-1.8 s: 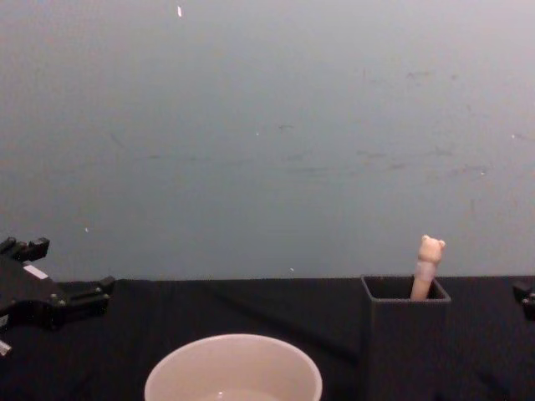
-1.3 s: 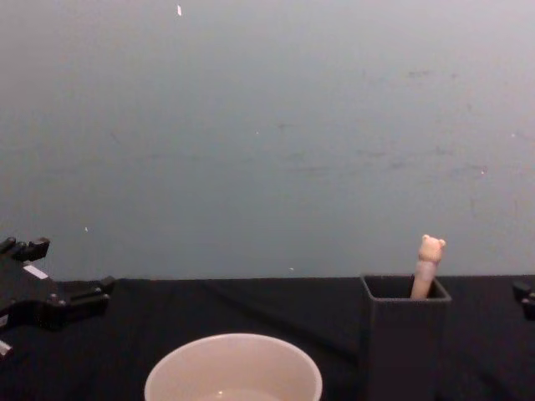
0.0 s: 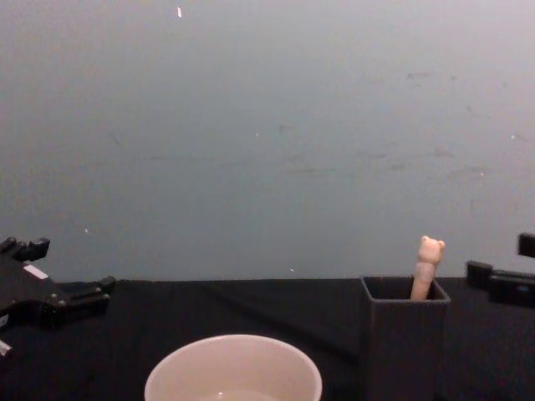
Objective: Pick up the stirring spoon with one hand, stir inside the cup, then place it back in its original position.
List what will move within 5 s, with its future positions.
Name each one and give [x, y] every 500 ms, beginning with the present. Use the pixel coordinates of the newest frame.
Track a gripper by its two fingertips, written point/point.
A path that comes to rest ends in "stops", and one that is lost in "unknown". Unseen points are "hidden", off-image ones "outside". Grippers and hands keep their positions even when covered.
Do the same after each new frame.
spoon with bear-shaped handle: [409, 338] [409, 338] [409, 338] [409, 338] [409, 338] [411, 337] [414, 336] [413, 323] [412, 311] [410, 240] [386, 192]
robot's right gripper: [475, 273]/[525, 243] [410, 263]/[460, 243] [392, 262]/[442, 247] [394, 262]/[445, 250] [394, 263]/[445, 250] [399, 260]/[437, 251] [413, 257]/[427, 254] [415, 257]/[427, 254] [414, 238]/[425, 237] [426, 167]/[436, 169] [408, 96]/[418, 100]

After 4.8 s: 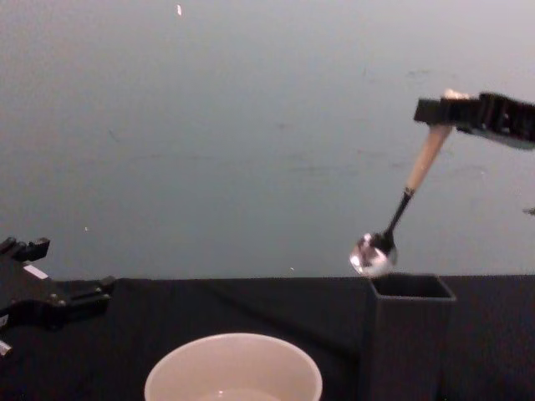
spoon with bear-shaped handle: [409, 188] [351, 198] [296, 292] [273, 333] [263, 335] [257, 327] [254, 325] [264, 351] [248, 373] [226, 349] [245, 330]
robot's right gripper: [423, 112]/[433, 116] [362, 119]/[372, 123] [294, 206]/[306, 204] [267, 254]/[279, 250] [224, 285]/[237, 280] [208, 268]/[221, 264] [250, 245]/[263, 242] [284, 268]/[295, 263] [250, 297]/[262, 292] [207, 273]/[221, 269] [242, 243]/[255, 240]

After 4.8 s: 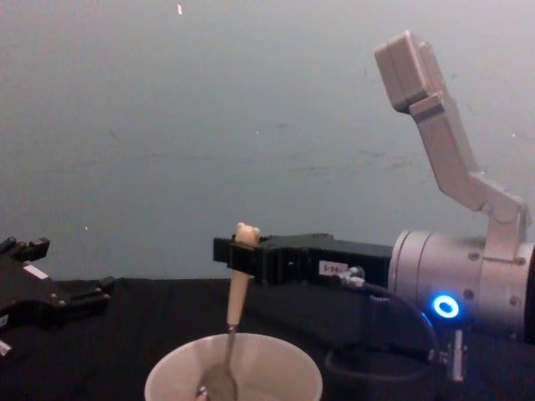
spoon with bear-shaped handle: [233, 323] [263, 340] [287, 350] [284, 339] [281, 328] [278, 335] [266, 362] [230, 352] [249, 339] [287, 337] [272, 351]
robot's right gripper: [222, 249]/[236, 246] [275, 249]/[287, 245] [268, 279]/[280, 274] [218, 274]/[232, 269] [237, 249]/[251, 246] [275, 254]/[287, 251] [255, 290]/[268, 285] [216, 273]/[230, 269] [233, 256]/[247, 253] [276, 260]/[288, 257] [261, 271]/[274, 267]

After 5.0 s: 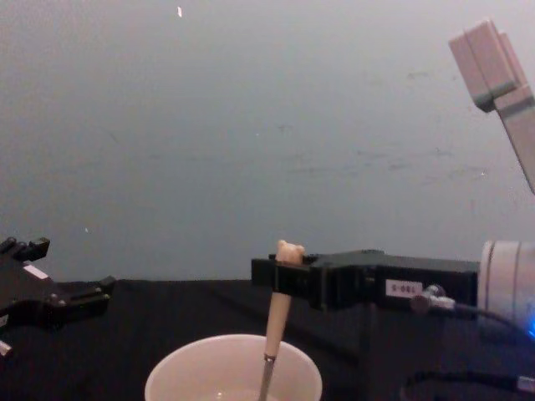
spoon with bear-shaped handle: [272, 351] [267, 333] [291, 285] [332, 233] [383, 188] [421, 196] [417, 232] [412, 267] [408, 296] [403, 319] [403, 330]
robot's right gripper: [261, 271]/[274, 267] [258, 254]/[271, 251] [282, 217]/[295, 216] [334, 151]/[345, 155] [400, 110]/[410, 116] [450, 114]/[460, 120] [456, 141]/[466, 145] [423, 184]/[433, 186] [403, 231]/[414, 231] [401, 251]/[412, 251] [405, 256]/[416, 256]

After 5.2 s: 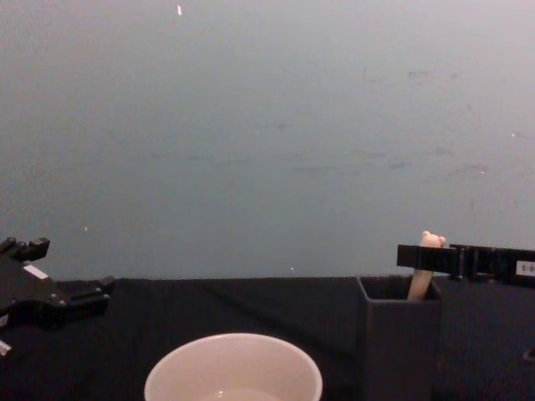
robot's right gripper: [406, 257]/[417, 257] [407, 258]/[418, 258] [407, 258]/[419, 257] [396, 257]/[424, 257] [386, 257]/[435, 257] [415, 178]/[469, 185] [452, 225]/[519, 218] [448, 314]/[515, 294] stops

